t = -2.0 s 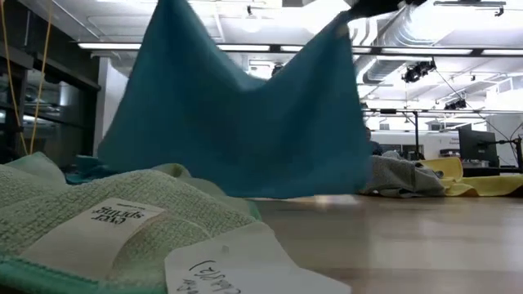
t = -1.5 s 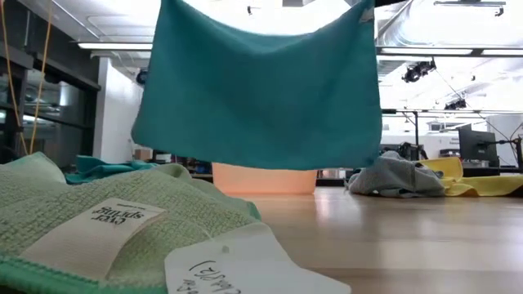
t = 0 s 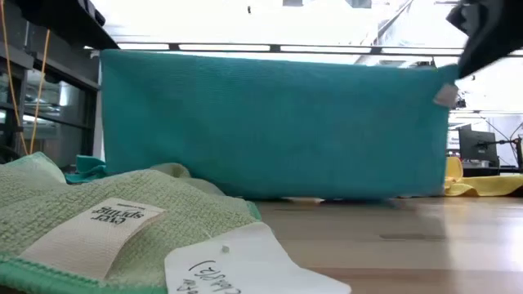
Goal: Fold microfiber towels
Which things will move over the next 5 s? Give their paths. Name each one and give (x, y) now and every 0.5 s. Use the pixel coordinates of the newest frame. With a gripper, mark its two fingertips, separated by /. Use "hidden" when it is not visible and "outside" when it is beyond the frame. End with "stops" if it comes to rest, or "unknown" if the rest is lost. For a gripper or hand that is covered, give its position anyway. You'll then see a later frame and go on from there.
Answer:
teal microfiber towel: (274, 127) (278, 117) (283, 106) (284, 98) (277, 100) (268, 133) (245, 225) stops
robot's left gripper: (118, 51)/(118, 51) (100, 3)/(100, 3) outside outside outside outside outside outside outside outside outside
robot's right gripper: (460, 79)/(460, 79) (509, 61)/(509, 61) (477, 2)/(477, 2) outside (517, 5)/(517, 5) outside outside outside outside outside outside

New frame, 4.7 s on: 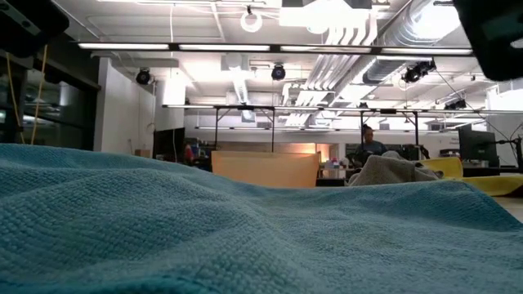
teal microfiber towel: (245, 226) (245, 226) (245, 226) (248, 203) (261, 107) (276, 96) (278, 101) (274, 124) (290, 124) (298, 138) (308, 147)
robot's left gripper: outside outside outside outside outside (175, 9)/(175, 9) (158, 29)/(158, 29) (139, 56)/(139, 56) (101, 56)/(101, 56) (30, 102)/(30, 102) (48, 69)/(48, 69)
robot's right gripper: outside outside outside outside outside outside (387, 7)/(387, 7) (407, 72)/(407, 72) (483, 12)/(483, 12) outside outside

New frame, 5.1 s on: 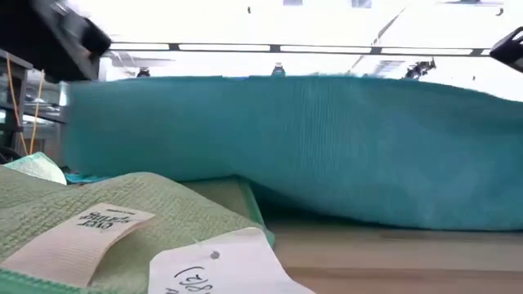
teal microfiber towel: (311, 148) (329, 164) (347, 180) (347, 182) (347, 184) (339, 190) stops
robot's left gripper: (97, 89)/(97, 89) (162, 138)/(162, 138) (186, 143)/(186, 143) (186, 169)/(186, 169) (195, 167)/(195, 169) (201, 142)/(200, 148) (193, 162)/(192, 165) (188, 169)/(193, 165) (184, 194)/(192, 192) (177, 181)/(178, 181) (182, 177)/(185, 176)
robot's right gripper: outside (452, 126)/(452, 126) (440, 129)/(440, 129) (453, 137)/(453, 137) (452, 136)/(454, 134) (448, 128)/(451, 117) (482, 120)/(482, 110) (480, 115)/(482, 108) (476, 114)/(479, 108) stops

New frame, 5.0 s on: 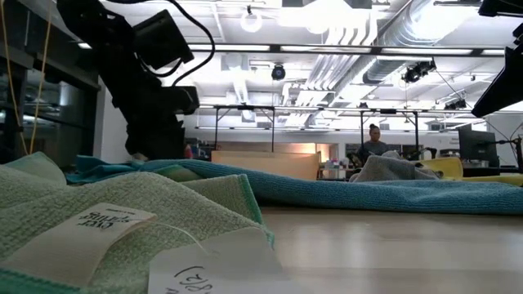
robot's left gripper: (182, 177)/(185, 176) (177, 194)/(187, 193) (188, 181)/(188, 181) (211, 160)/(211, 160) (203, 179)/(203, 179) (202, 190)/(202, 190) (201, 190)/(201, 190) (202, 191)/(202, 191) (202, 191)/(202, 191) (204, 190)/(204, 190) (208, 187)/(208, 187)
robot's right gripper: (475, 113)/(478, 107) (474, 113)/(477, 107) (474, 113)/(477, 107) (468, 112)/(472, 107) (462, 114)/(468, 108) (453, 108)/(459, 103) (439, 139)/(444, 132) (441, 176)/(452, 183) (440, 185)/(446, 195) (448, 177)/(449, 180) (445, 181)/(448, 183)

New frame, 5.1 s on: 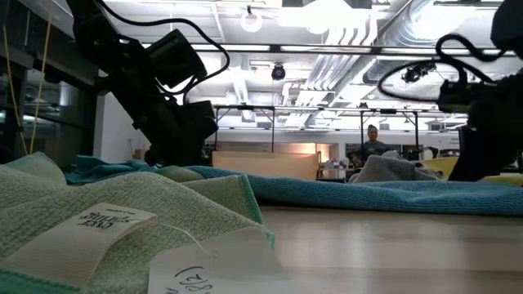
robot's left gripper: (208, 187)/(208, 187) (208, 187)/(208, 187) (208, 187)/(208, 187) (208, 188)/(208, 188) (208, 188)/(208, 188) (208, 188)/(208, 188) (214, 169)/(214, 169) (215, 157)/(216, 157) (214, 149)/(216, 151) (205, 151)/(201, 148) (132, 194)/(131, 194)
robot's right gripper: (448, 188)/(450, 189) (444, 199)/(446, 198) (451, 193)/(451, 193) (450, 186)/(450, 186) (465, 198)/(465, 198) (472, 179)/(472, 179) (473, 166)/(473, 166) (479, 173)/(479, 173) (463, 164)/(463, 164) (454, 152)/(454, 152) (450, 149)/(450, 149)

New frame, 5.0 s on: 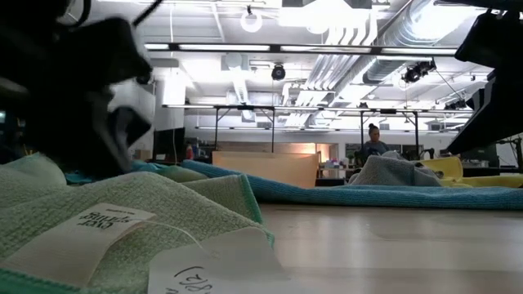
teal microfiber towel: (343, 194) (345, 195) (345, 196) (345, 196) (346, 196) (337, 198) (336, 198) (334, 198) stops
light green towel with tags: (117, 231) (80, 198) (75, 195) (75, 195) (75, 195) (68, 194) stops
robot's left gripper: (132, 194)/(131, 194) (76, 195)/(76, 195) (139, 164)/(139, 164) (205, 158)/(205, 158) (208, 213)/(208, 213) (165, 209)/(165, 209) (189, 174)/(189, 174) (200, 168)/(200, 168) (203, 217)/(203, 217) (201, 213)/(201, 213) (208, 204)/(208, 204)
robot's right gripper: (450, 149)/(450, 149) (450, 149)/(450, 149) (450, 150)/(450, 150) (432, 157)/(432, 157) (437, 188)/(437, 188) (434, 182)/(434, 182) (414, 187)/(414, 187) (416, 200)/(416, 200) (422, 202)/(422, 202) (445, 201)/(445, 201) (451, 179)/(451, 179)

